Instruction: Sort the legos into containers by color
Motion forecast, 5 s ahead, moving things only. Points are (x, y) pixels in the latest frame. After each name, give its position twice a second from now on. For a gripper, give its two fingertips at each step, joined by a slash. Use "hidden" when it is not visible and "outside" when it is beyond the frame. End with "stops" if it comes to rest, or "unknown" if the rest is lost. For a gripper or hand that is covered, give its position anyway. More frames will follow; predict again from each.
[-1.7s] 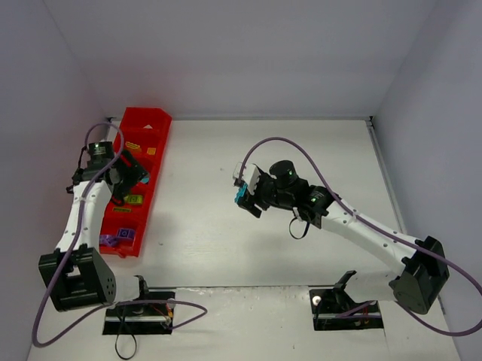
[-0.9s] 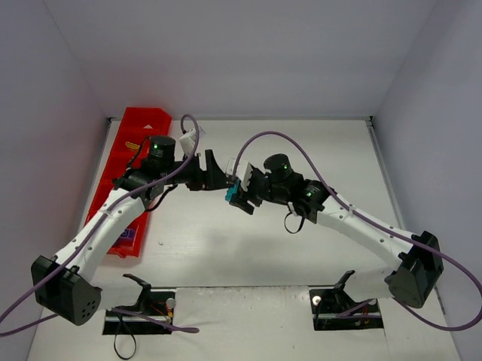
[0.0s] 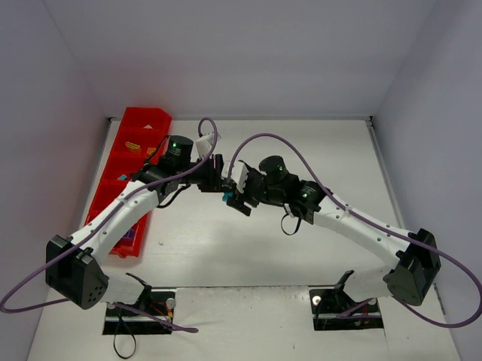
teal lego brick: (228, 192) (228, 191) (230, 190) (232, 190) (233, 190) (234, 190) (242, 192) stops
robot's left gripper: (232, 188)/(238, 188) (232, 188)/(238, 188) (232, 187)/(238, 188) (228, 185)/(238, 186) (229, 186)/(238, 187) (232, 186)/(237, 187) (226, 183)/(230, 183) (212, 177)/(224, 177) (228, 185)/(240, 186) (238, 188)/(248, 189) (243, 189)/(247, 189)
robot's right gripper: (228, 202)/(234, 181) (230, 207)/(238, 179) (231, 203)/(236, 183) (235, 202)/(242, 183) (235, 203)/(241, 184) (236, 203)/(242, 184) (242, 204)/(249, 185) (248, 206)/(255, 188) (245, 204)/(252, 186) stops

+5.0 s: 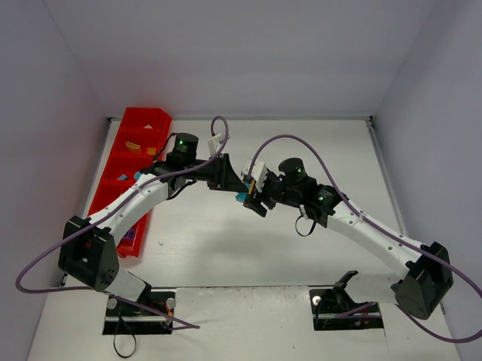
teal lego brick: (243, 192) (220, 183) (193, 174) (153, 167) (127, 170) hidden (120, 175) stops
yellow lego brick: (250, 190) (251, 190) (252, 190) (252, 190) (252, 190) (250, 188) (245, 188) (243, 190) (242, 190) (216, 171) (152, 139)
robot's left gripper: (243, 189)/(247, 189) (227, 185)/(232, 185) (192, 174)/(198, 173) (135, 166)/(141, 161) (123, 175)/(134, 163) (139, 162)/(156, 149) (217, 177)/(232, 176) (236, 188)/(249, 190) (244, 191)/(249, 192) (213, 171)/(219, 170) (146, 139)/(152, 133)
robot's right gripper: (244, 203)/(251, 185) (244, 202)/(251, 184) (249, 202)/(257, 184) (248, 202)/(257, 185) (248, 202)/(257, 185) (247, 203)/(255, 186) (240, 201)/(247, 182) (238, 202)/(244, 183) (238, 202)/(245, 183) (243, 195)/(260, 171) (252, 190)/(273, 170)

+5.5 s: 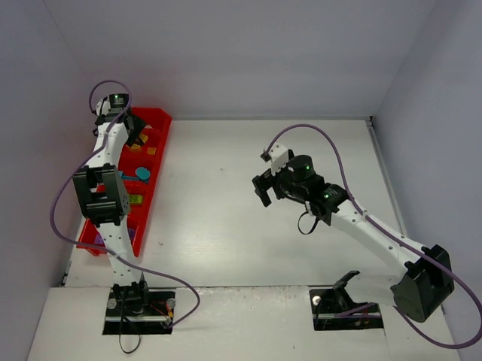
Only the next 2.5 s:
robot's left gripper: (134, 140)/(141, 130) (130, 140)/(143, 124) (173, 135)/(197, 130) (172, 176)/(199, 177) (170, 180)/(196, 182) (178, 172)/(205, 175)
robot's right gripper: (256, 191)/(278, 172) (260, 187)/(284, 171) (284, 151)/(314, 147) (304, 150)/(336, 151) (309, 158)/(341, 158) (307, 160)/(338, 160)

